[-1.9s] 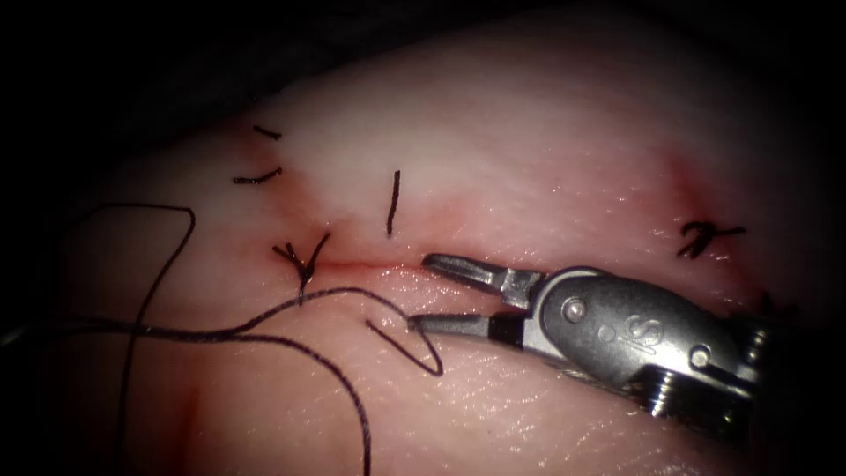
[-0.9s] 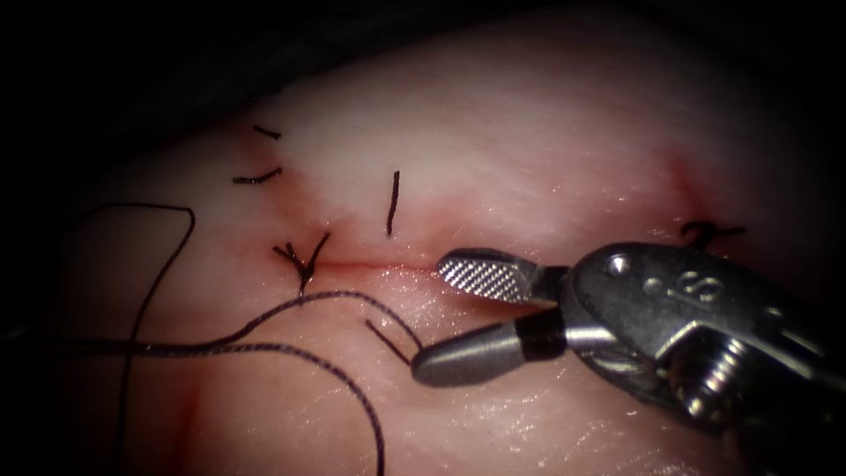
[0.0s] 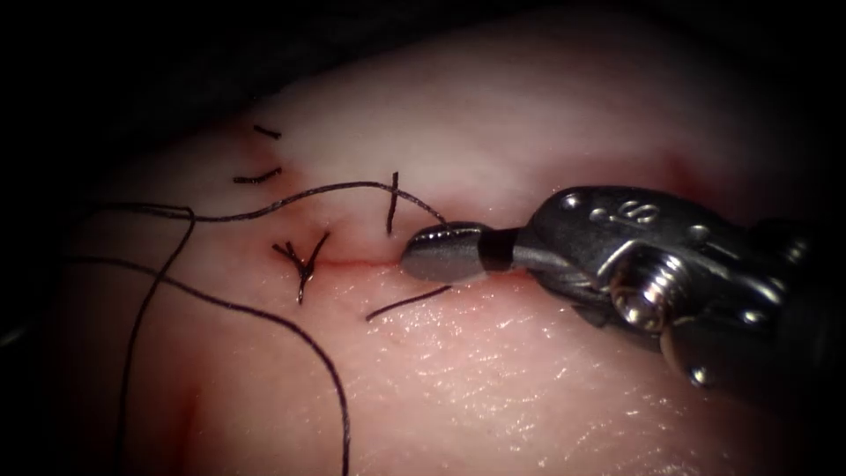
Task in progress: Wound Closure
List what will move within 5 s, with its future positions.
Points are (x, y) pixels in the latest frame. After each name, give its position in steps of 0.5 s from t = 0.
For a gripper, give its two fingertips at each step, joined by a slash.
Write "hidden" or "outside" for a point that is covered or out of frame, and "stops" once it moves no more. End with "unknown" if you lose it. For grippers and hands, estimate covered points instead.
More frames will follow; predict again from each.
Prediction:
black suture thread: (258, 288) (269, 308) (271, 314) (271, 315) (273, 316) (274, 318) (275, 318) (266, 298) (280, 271) (330, 251) (340, 246)
left gripper: (16, 231)/(16, 242) (25, 248)/(53, 315) (180, 161)/(205, 304) (248, 217)/(256, 293) (247, 260)/(251, 310) (196, 273)/(201, 322) (163, 305)/(165, 325) (102, 248)/(103, 263) (55, 180)/(58, 196) (185, 138)/(188, 157) (287, 217)/(291, 235)
right gripper: (408, 243)/(402, 262) (428, 263)/(422, 279) (433, 270)/(426, 288) (432, 272)/(426, 291) (431, 273)/(425, 291) (429, 275)/(422, 292) (428, 274)/(422, 291) (464, 199)/(430, 296) (476, 178)/(471, 198) (332, 212)/(326, 233) (249, 141)/(242, 165)

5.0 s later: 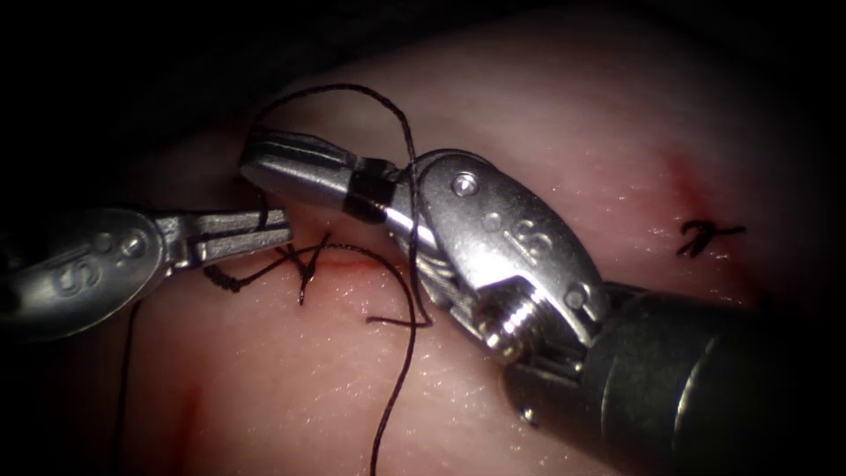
black suture thread: (340, 246) (344, 251) (327, 275) (320, 278) (315, 275) (317, 284) (325, 303) (320, 300) (322, 313) (357, 314) (386, 308)
left gripper: (287, 217)/(291, 235) (291, 223)/(295, 243) (241, 251)/(245, 272) (255, 225)/(257, 245) (284, 185)/(285, 203) (301, 191)/(301, 208) (294, 254)/(294, 269) (277, 276)/(280, 294) (294, 316)/(298, 338) (334, 303)/(339, 325) (359, 279)/(363, 299)
right gripper: (249, 141)/(242, 165) (249, 155)/(241, 175) (304, 130)/(259, 206) (295, 160)/(259, 226) (271, 204)/(255, 243) (258, 229)/(255, 281) (259, 223)/(256, 328) (254, 204)/(243, 278) (256, 199)/(245, 225) (311, 197)/(287, 231) (386, 191)/(336, 237)

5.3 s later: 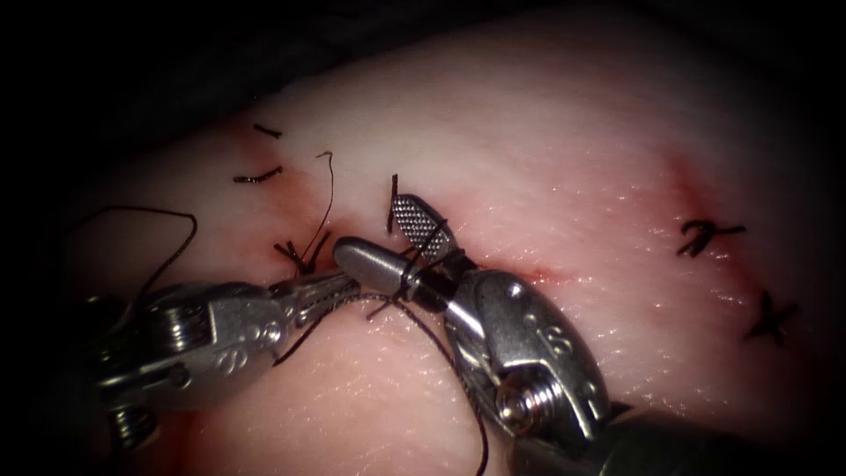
black suture thread: (386, 304) (392, 292) (397, 284) (401, 286) (403, 290) (395, 308) (389, 327) (386, 321) (378, 296) (365, 270) (369, 238)
left gripper: (356, 274)/(361, 291) (360, 250)/(366, 267) (366, 234)/(371, 251) (370, 235)/(375, 250) (369, 234)/(372, 251) (319, 180)/(356, 299) (328, 274)/(339, 316) (317, 272)/(319, 288) (318, 158)/(321, 172) (354, 70)/(357, 79) outside
right gripper: (398, 198)/(336, 247) (392, 175)/(330, 218) (397, 161)/(333, 198) (400, 164)/(337, 198) (390, 163)/(370, 177) (381, 177)/(372, 187) (374, 183)/(365, 193) (370, 189)/(360, 198) (370, 248)/(360, 259) (383, 354)/(369, 362) (366, 361)/(350, 372)

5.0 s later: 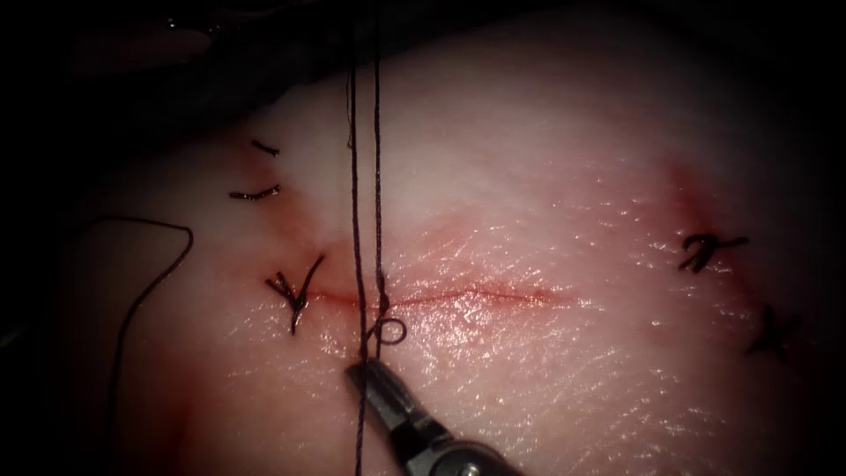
black suture thread: (369, 238) (362, 244) (387, 253) (396, 250) (397, 248) (399, 248) (400, 247) (408, 244) (419, 239) (413, 237) (431, 232)
left gripper: outside outside outside (308, 3)/(334, 65) (336, 50)/(360, 115) (371, 110)/(393, 178) (412, 168)/(418, 194) (429, 138)/(429, 152) (442, 116)/(442, 129) (410, 99)/(412, 121) (407, 16)/(417, 68)
right gripper: (366, 361)/(350, 372) (327, 414)/(311, 424) (316, 443)/(299, 455) (321, 430)/(303, 441) (321, 424)/(303, 434) (320, 421)/(301, 431) (320, 419)/(301, 430) (331, 407)/(311, 417) (351, 384)/(329, 394) (360, 407)/(342, 417) (435, 426)/(426, 431)

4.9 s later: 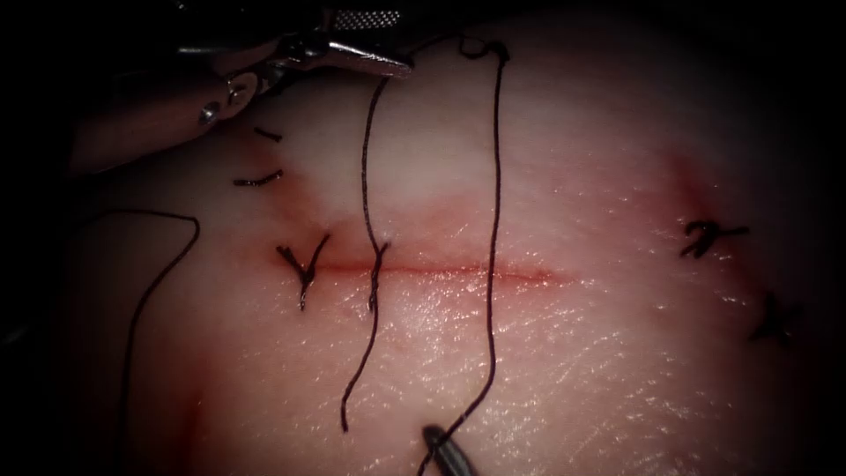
black suture thread: (427, 231) (445, 235) (460, 238) (460, 239) (461, 239) (456, 230) (445, 220) (434, 212) stops
left gripper: (399, 17)/(410, 69) (437, 9)/(446, 67) (470, 3)/(476, 65) (490, 17)/(492, 69) (484, 37)/(482, 67) (449, 41)/(445, 57) (389, 57)/(385, 71) (324, 77)/(320, 91) (321, 86)/(319, 104) (315, 44)/(322, 118) (332, 44)/(341, 108)
right gripper: (435, 426)/(426, 431) outside outside outside outside (695, 247)/(662, 335) (555, 203)/(513, 291) (379, 148)/(326, 237) (320, 163)/(309, 181) (330, 172)/(319, 191) (334, 178)/(322, 197)

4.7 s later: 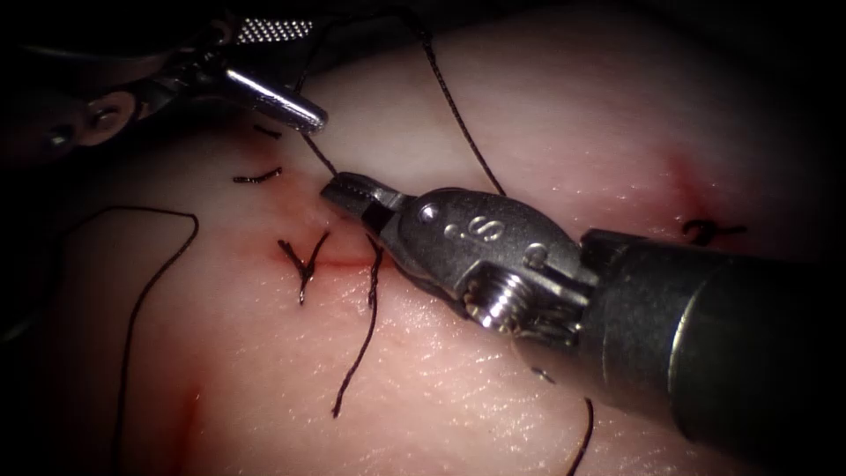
black suture thread: (436, 216) (439, 216) (442, 210) (431, 210) (436, 210) (447, 216) (436, 219) (430, 230) (430, 262) (432, 275) (435, 275)
left gripper: (312, 28)/(324, 123) (345, 54)/(353, 98) (344, 62)/(338, 79) (294, 72)/(290, 87) (308, 44)/(311, 60) (336, 59)/(338, 74) (332, 143)/(336, 159) (321, 186)/(324, 201) (324, 179)/(327, 192) (328, 194)/(330, 208) (334, 225)/(333, 238)
right gripper: (334, 176)/(322, 194) (333, 180)/(321, 198) (330, 182)/(320, 201) (354, 161)/(343, 178) (375, 136)/(327, 202) (330, 180)/(320, 197) (317, 145)/(308, 164) (315, 111)/(303, 128) (314, 124)/(302, 143) (313, 161)/(304, 180) (312, 212)/(309, 232)

